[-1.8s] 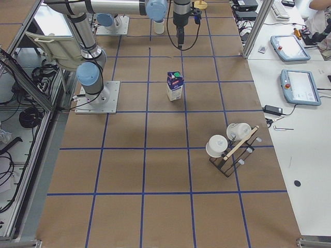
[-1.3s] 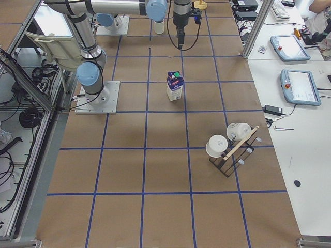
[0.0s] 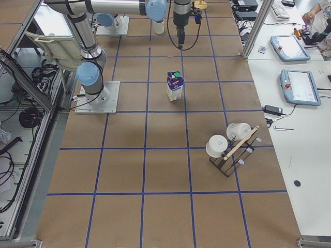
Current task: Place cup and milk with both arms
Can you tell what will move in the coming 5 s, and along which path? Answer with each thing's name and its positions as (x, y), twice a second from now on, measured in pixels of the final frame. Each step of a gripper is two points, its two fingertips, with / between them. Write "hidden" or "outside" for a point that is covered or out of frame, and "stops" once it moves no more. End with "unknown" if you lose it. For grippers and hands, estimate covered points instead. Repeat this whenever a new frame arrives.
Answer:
robot's left gripper: outside outside outside outside outside outside outside/(170, 3) (160, 4)/(167, 11) (154, 12)/(162, 19) (152, 16)/(158, 21) (153, 19)/(156, 21)
robot's right gripper: (179, 38)/(180, 48) (179, 38)/(180, 48) (179, 38)/(180, 49) (179, 43)/(180, 53) (176, 57)/(179, 67) (174, 64)/(180, 74) (172, 68)/(178, 78) (172, 71)/(178, 81) (172, 71)/(177, 82) (172, 72)/(177, 81) (174, 75)/(176, 80)

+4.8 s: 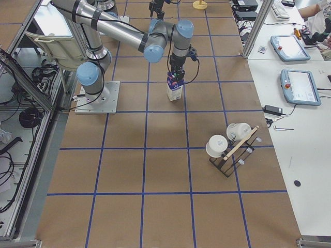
blue and white milk carton: (175, 86) (179, 81) (183, 76) (187, 74) (190, 73) (190, 73) (190, 72) (190, 71) (186, 66) (182, 59) (178, 56)
robot's left gripper: (152, 17)/(157, 22) (155, 20)/(156, 20) (159, 17)/(160, 17) (166, 12)/(166, 12) (167, 20)/(167, 20) (166, 35)/(166, 36) (166, 43)/(166, 44) (164, 45)/(167, 46) (169, 34)/(179, 37) (176, 5)/(186, 9) outside
robot's right gripper: (173, 74)/(177, 80) (176, 73)/(178, 77) (182, 64)/(184, 69) (188, 61)/(189, 65) (189, 61)/(190, 66) (190, 61)/(191, 65) (190, 61)/(191, 66) (189, 60)/(190, 64) (187, 51)/(187, 55) (182, 46)/(182, 50) (176, 45)/(177, 49)

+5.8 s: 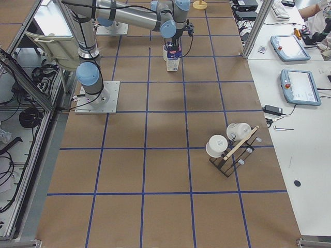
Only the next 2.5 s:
robot's right gripper: (173, 47)/(173, 51) (173, 47)/(174, 51) (174, 45)/(175, 51) (180, 36)/(181, 46) stops

